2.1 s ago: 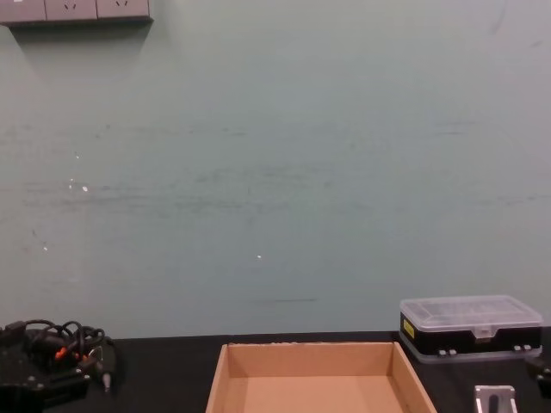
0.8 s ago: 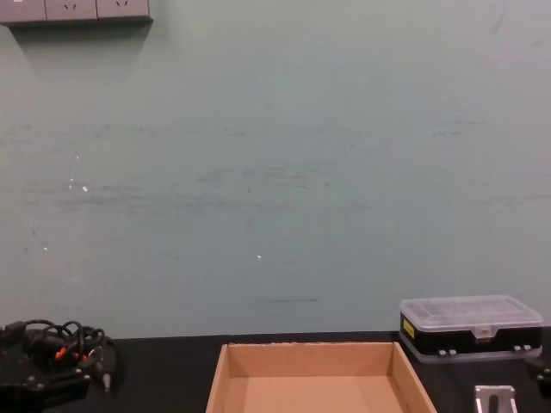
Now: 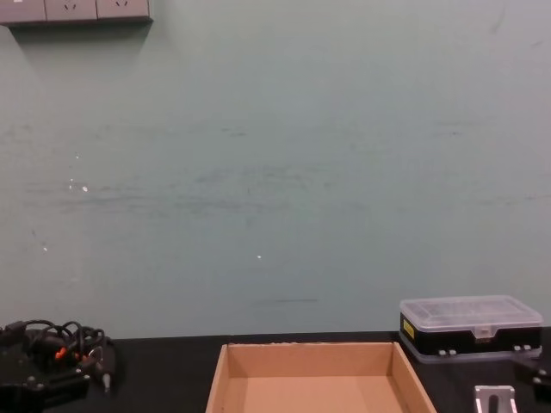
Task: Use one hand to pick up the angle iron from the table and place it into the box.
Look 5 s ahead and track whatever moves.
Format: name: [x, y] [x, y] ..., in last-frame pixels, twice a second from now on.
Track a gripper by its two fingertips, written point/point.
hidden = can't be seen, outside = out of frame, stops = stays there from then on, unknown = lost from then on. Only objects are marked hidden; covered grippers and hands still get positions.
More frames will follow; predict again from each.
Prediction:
robot's right gripper: [520, 367]/outside [520, 404]/outside outside/[535, 395] outside outside outside outside outside outside outside outside

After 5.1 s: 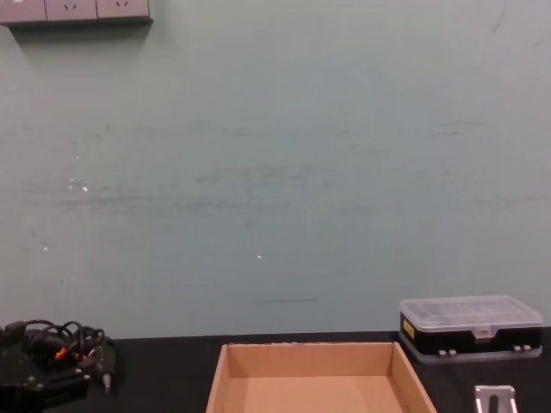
gray metal angle bracket: hidden hidden hidden hidden [367, 396] [360, 399] [360, 407] stops
robot's right gripper: outside outside [441, 401]/[444, 393] [411, 373]/[415, 366] [384, 386]/[388, 379] [376, 389]/[380, 382] [373, 391]/[381, 379] [363, 403]/[386, 368] [361, 401]/[392, 351] [347, 395]/[370, 335] outside/[333, 408]

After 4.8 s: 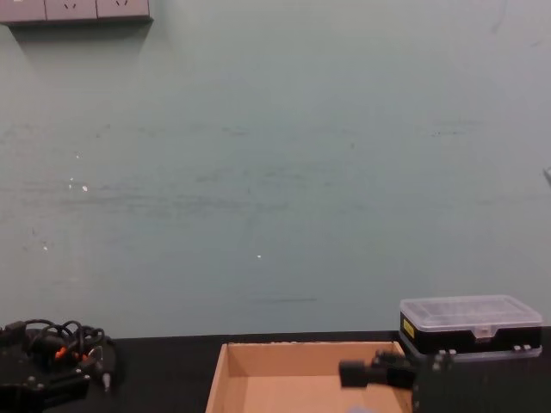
gray metal angle bracket: hidden hidden hidden hidden hidden hidden hidden hidden hidden [322, 379] [310, 371]
robot's right gripper: outside/[341, 376] outside outside outside outside outside outside outside outside [293, 394]/[303, 370] [275, 348]/[288, 329]

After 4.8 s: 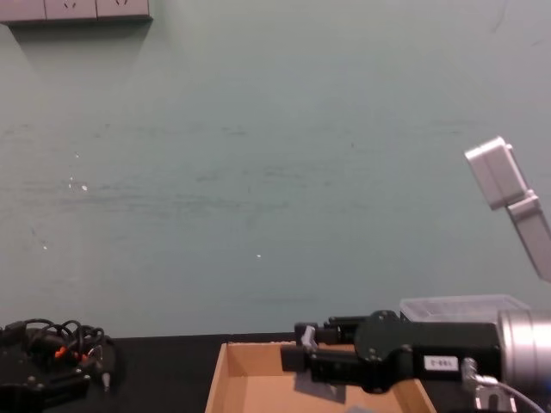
gray metal angle bracket: [318, 371] [299, 372] [289, 387] [268, 401] [255, 410] stops
robot's right gripper: [285, 355]/[296, 335] [266, 361]/[278, 343] [256, 380]/[270, 361] [256, 379]/[269, 360] [250, 389]/[276, 352] [249, 391]/[278, 350] [262, 361]/[292, 321] [321, 359]/[352, 321] [396, 371]/[431, 341] [450, 383]/[492, 358] [466, 380]/[515, 355]

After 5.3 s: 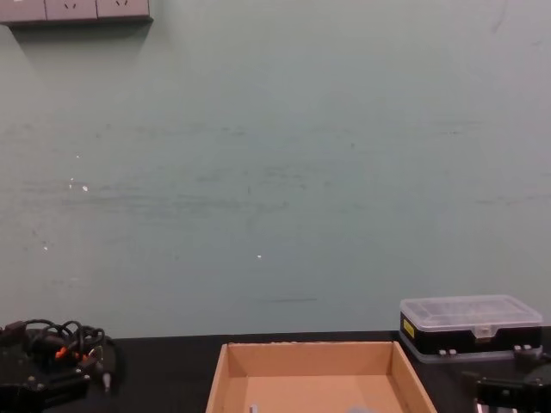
silver slotted angle bracket: [495, 403] [495, 403] [495, 403] [495, 403] [495, 403] [495, 403] [488, 396] [455, 365] [421, 334] [376, 332] [355, 346]
robot's right gripper: [466, 382]/[517, 360] [458, 388]/[510, 372] [447, 398]/[500, 384] [447, 399]/[500, 385] [452, 397]/[493, 386] [462, 394]/[484, 388] [462, 394]/[484, 388] [450, 361]/[471, 356] [398, 309]/[418, 301] [339, 307]/[358, 299] [320, 329]/[339, 320]

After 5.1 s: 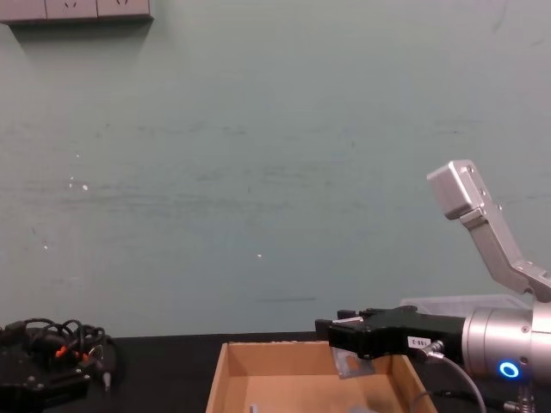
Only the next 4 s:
silver slotted angle bracket: [352, 349] [353, 348] [338, 376] stops
robot's right gripper: [320, 329]/[338, 320] [320, 328]/[340, 319] [310, 333]/[350, 314] [309, 332]/[354, 310] [327, 310]/[373, 287] [371, 366]/[423, 343] [380, 370]/[435, 350] stops

